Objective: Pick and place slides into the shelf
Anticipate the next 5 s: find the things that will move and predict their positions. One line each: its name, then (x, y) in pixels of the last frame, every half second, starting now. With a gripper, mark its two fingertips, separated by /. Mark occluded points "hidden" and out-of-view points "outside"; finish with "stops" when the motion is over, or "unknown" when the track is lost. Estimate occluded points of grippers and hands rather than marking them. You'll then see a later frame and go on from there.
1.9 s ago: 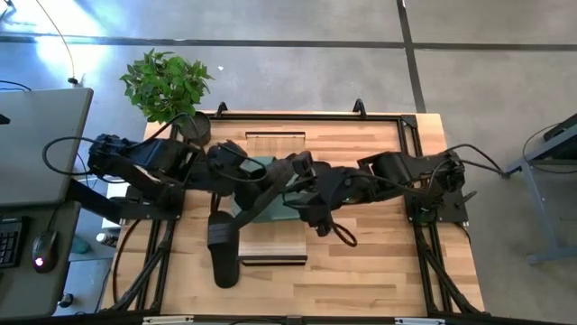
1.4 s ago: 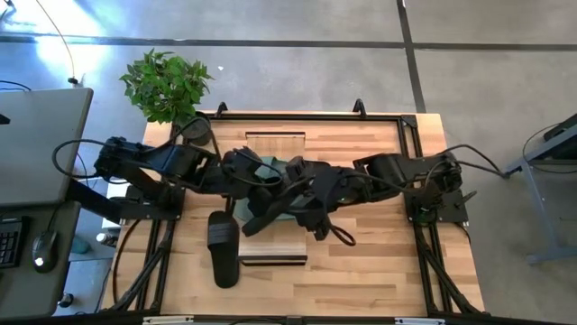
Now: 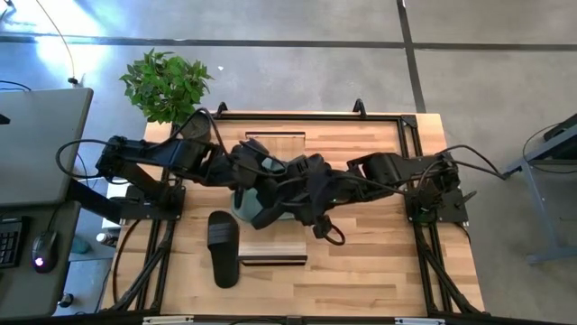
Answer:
black slide sandal: (286, 191) (287, 193) (286, 192) (296, 187) (330, 183) (376, 194) (408, 201) (402, 204) (386, 205) (377, 206) (371, 204)
robot's left gripper: (278, 177)/(278, 177) (280, 178)/(280, 178) (280, 175)/(280, 175) (278, 177)/(280, 180) (263, 182)/(264, 187) (282, 176)/(283, 179) (306, 180)/(307, 183) (331, 196)/(331, 199) (333, 197)/(332, 210) (334, 192)/(333, 210) (334, 200)/(331, 217)
robot's right gripper: (286, 206)/(281, 193) (285, 210)/(279, 194) (280, 211)/(278, 204) (282, 204)/(281, 200) (321, 185)/(320, 180) (385, 207)/(384, 202) (448, 199)/(445, 195) (435, 211)/(432, 206) (415, 203)/(412, 199) (406, 203)/(403, 199) (397, 202)/(394, 198)

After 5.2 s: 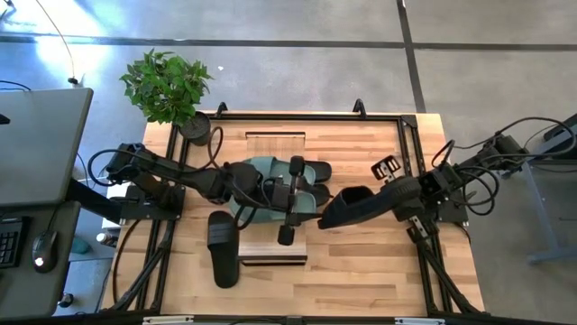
black slide sandal: (369, 202) (364, 199) (359, 197) (354, 197) (349, 195) (347, 194) (347, 194) (343, 194) (336, 195) (329, 197) (330, 186)
robot's left gripper: (334, 198)/(332, 214) (334, 200)/(334, 201) (333, 194)/(333, 195) (324, 192)/(324, 192) (318, 183)/(318, 183) (315, 183)/(315, 183) (315, 183)/(315, 183) (312, 174)/(312, 174) (311, 182)/(311, 182) (304, 186)/(304, 186) (301, 175)/(301, 175)
robot's right gripper: (396, 200)/(393, 197) (388, 198)/(386, 195) (389, 200)/(384, 192) (377, 202)/(372, 194) (368, 201)/(365, 194) (363, 204)/(361, 197) (370, 206)/(368, 200) (365, 216)/(362, 210) (369, 217)/(366, 207) (383, 212)/(379, 202) (405, 181)/(401, 185)

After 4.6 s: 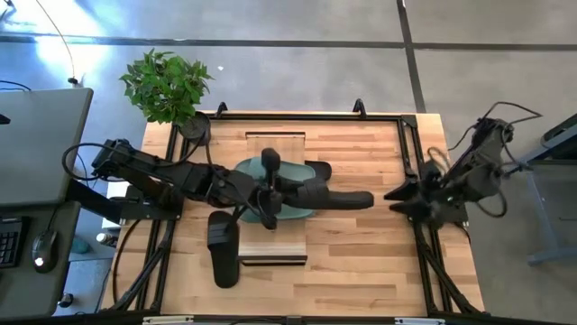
black slide sandal: (327, 197) (330, 183) (331, 181) (328, 191) (327, 190) (327, 190) (326, 190) (328, 187) (333, 183) (339, 180) (357, 192)
robot's left gripper: (303, 186)/(303, 186) (302, 171)/(302, 171) (309, 177)/(309, 177) (307, 184)/(307, 184) (307, 185)/(307, 185) (308, 185)/(308, 185) (306, 186)/(306, 186) (304, 180)/(302, 185) (295, 165)/(294, 175) (279, 156)/(281, 166) (251, 142)/(257, 153)
robot's right gripper: (389, 207)/(384, 198) (404, 181)/(401, 187) (392, 183)/(392, 190) (381, 184)/(379, 193) (375, 184)/(372, 193) (362, 187)/(359, 195) (358, 192)/(357, 194) (360, 190)/(359, 191) (363, 186)/(362, 187) (371, 183)/(370, 184) (388, 189)/(388, 190)

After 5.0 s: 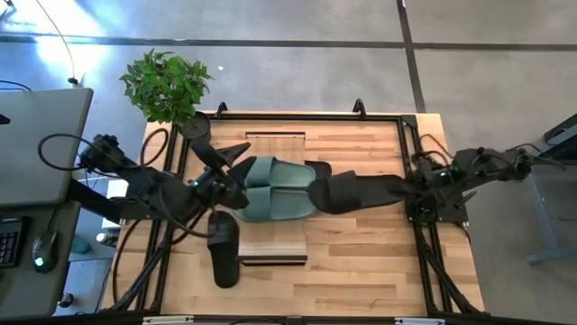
black slide sandal: (357, 192) (365, 210) (355, 221) (345, 227) (335, 236) (326, 244) (319, 246) (311, 242) (299, 244) (290, 247) (288, 252)
robot's left gripper: (251, 142)/(257, 153) (248, 139)/(254, 150) (246, 141)/(252, 151) (238, 134)/(245, 145) (239, 135)/(246, 146) stops
robot's right gripper: (388, 189)/(388, 190) (401, 201)/(401, 202) (377, 215)/(378, 215) (367, 222)/(367, 222) (360, 234)/(360, 235) (344, 247)/(344, 247) (341, 248)/(342, 249) (332, 243)/(333, 243) (321, 246)/(321, 246) (309, 246)/(310, 247) (309, 251)/(310, 251)

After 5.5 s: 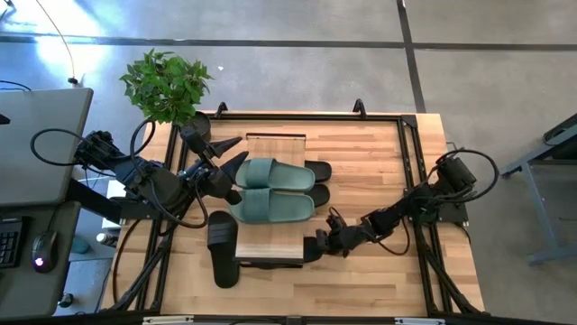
robot's left gripper: (242, 138)/(249, 149) (242, 138)/(249, 149) (242, 139)/(249, 150) (242, 139)/(249, 150) (242, 139)/(249, 150) (242, 139)/(249, 150) (242, 139)/(249, 150) (242, 139)/(249, 150) (234, 136)/(241, 147) (220, 187)/(218, 200) (196, 214)/(195, 225)
robot's right gripper: (309, 251)/(313, 252) (313, 255)/(318, 256) (321, 267)/(327, 268) (341, 263)/(345, 262) (333, 244)/(333, 244) (324, 247)/(324, 247) (322, 247)/(322, 247) (325, 248)/(325, 248) (332, 234)/(332, 234) (336, 232)/(336, 232) (337, 230)/(337, 230)

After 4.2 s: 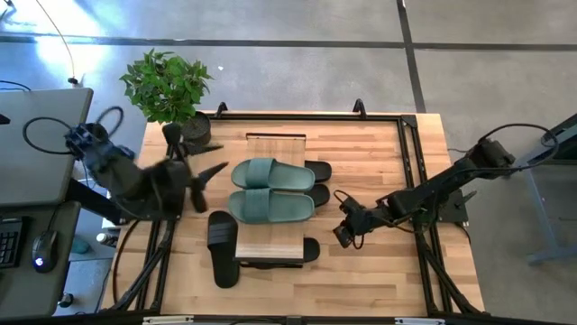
black slide sandal: (224, 248) (224, 248) (224, 248) (224, 248) (224, 248) (224, 247) (215, 246) (209, 252) (212, 255) (217, 252) (233, 231)
robot's left gripper: (226, 146)/(231, 160) (210, 206)/(208, 218) (197, 215)/(197, 225) (209, 241)/(207, 252) (214, 238)/(215, 248) (217, 236)/(218, 243) (210, 235)/(210, 235) (201, 233)/(201, 233) (199, 242)/(199, 242) (207, 238)/(207, 238) (226, 207)/(226, 207)
robot's right gripper: (333, 232)/(333, 232) (337, 231)/(337, 231) (337, 229)/(337, 229) (339, 230)/(339, 230) (340, 229)/(340, 229) (340, 229)/(340, 229) (340, 229)/(340, 229) (338, 230)/(338, 230) (338, 212)/(338, 212) (338, 189)/(338, 185) (305, 177)/(307, 168)

